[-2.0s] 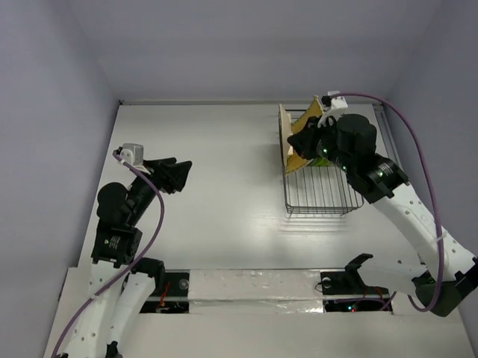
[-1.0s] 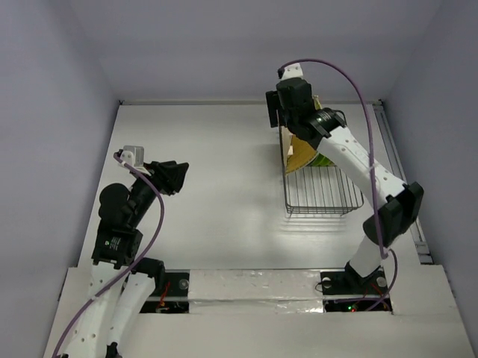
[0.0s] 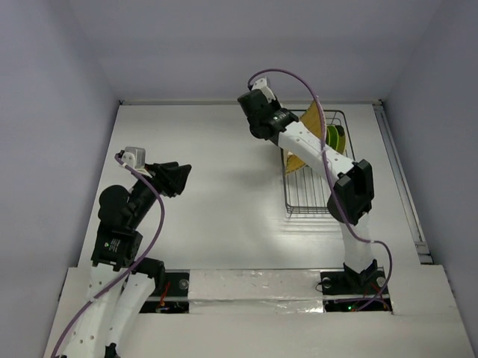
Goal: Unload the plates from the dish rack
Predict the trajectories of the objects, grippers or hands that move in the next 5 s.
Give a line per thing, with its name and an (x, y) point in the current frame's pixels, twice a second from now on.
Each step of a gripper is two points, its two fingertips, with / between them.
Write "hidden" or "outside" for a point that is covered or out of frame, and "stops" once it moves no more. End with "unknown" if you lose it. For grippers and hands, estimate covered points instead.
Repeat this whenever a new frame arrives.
rounded woven bamboo plate: (285, 135) (290, 104) (243, 88) (183, 149) (175, 163) stops
square woven bamboo plate: (305, 137) (305, 137) (305, 137) (305, 137) (305, 137) (305, 137) (305, 137) (306, 136) (312, 125) (281, 95) (191, 155)
right gripper: (276, 128)/(284, 126) (285, 100)/(292, 98) (261, 88)/(264, 90) (199, 137)/(202, 142) (188, 150)/(200, 155) (242, 116)/(248, 133) (323, 125)/(335, 131) (315, 135)/(328, 138) (325, 127)/(331, 131) (303, 94)/(308, 105) (211, 143)/(215, 146)

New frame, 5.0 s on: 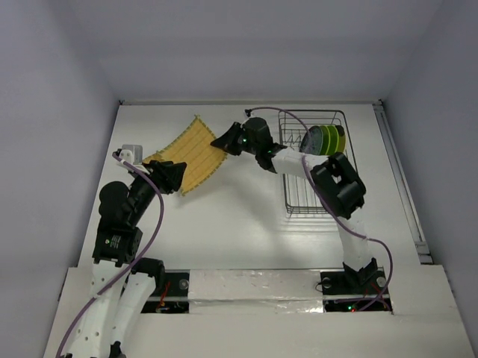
square woven bamboo plate: (191, 155) (173, 136) (178, 153) (181, 157) stops
blue patterned plate: (311, 145) (311, 145) (311, 145) (311, 145) (311, 145) (311, 145) (311, 145) (320, 129) (264, 145) (229, 204) (226, 213)
right gripper: (211, 143)/(215, 146) (194, 128)/(199, 133) (192, 143)/(210, 151) (230, 140)/(247, 147) (278, 133)/(290, 137) (309, 134)/(320, 139) (313, 143)/(320, 146) (325, 133)/(330, 136) (276, 142)/(281, 147) (239, 195)/(245, 199) (235, 202)/(246, 205)

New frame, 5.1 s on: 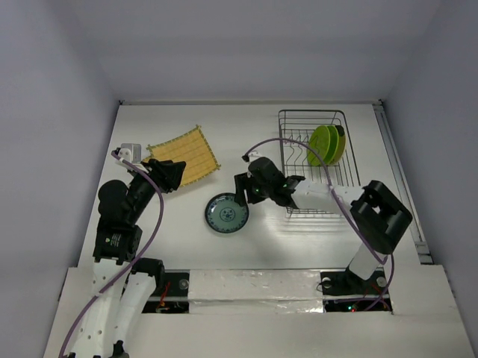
green plate: (319, 145) (319, 145) (319, 145) (319, 145) (320, 120) (243, 179) (232, 198) (227, 209) stops
right gripper: (235, 201)/(247, 205) (302, 154)/(311, 158) (317, 147)/(326, 150) (319, 148)/(325, 150) (326, 137)/(332, 139) (259, 176)/(265, 181) (245, 191)/(252, 196) (247, 191)/(253, 198) (273, 167)/(280, 179) (315, 148)/(325, 153) (325, 145)/(331, 148)

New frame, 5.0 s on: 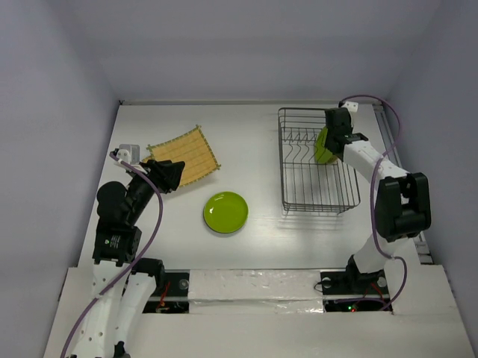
green plate: (325, 144) (322, 124) (235, 187) (225, 207) stops
cream plate with dark patch: (333, 144) (331, 144) (330, 144) (330, 144) (330, 144) hidden (330, 144) (329, 142) (322, 129) (228, 195) (226, 206)
wire dish rack: (317, 160) (314, 159) (314, 159) (314, 159) (314, 159) (314, 159) (314, 159) (309, 157) stops
right gripper: (325, 145)/(331, 148) (327, 138)/(333, 141) (248, 182)/(254, 186) (238, 197)/(244, 202) (244, 189)/(252, 197) (305, 157)/(314, 162) (325, 146)/(335, 149) (326, 143)/(334, 146) (327, 141)/(333, 144) (241, 187)/(246, 192) (237, 198)/(243, 201)

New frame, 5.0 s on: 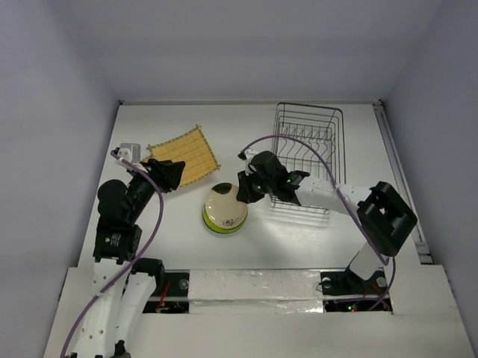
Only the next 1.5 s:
right gripper: (237, 198)/(243, 201) (250, 189)/(260, 200) (293, 162)/(304, 186) (338, 155)/(363, 160)

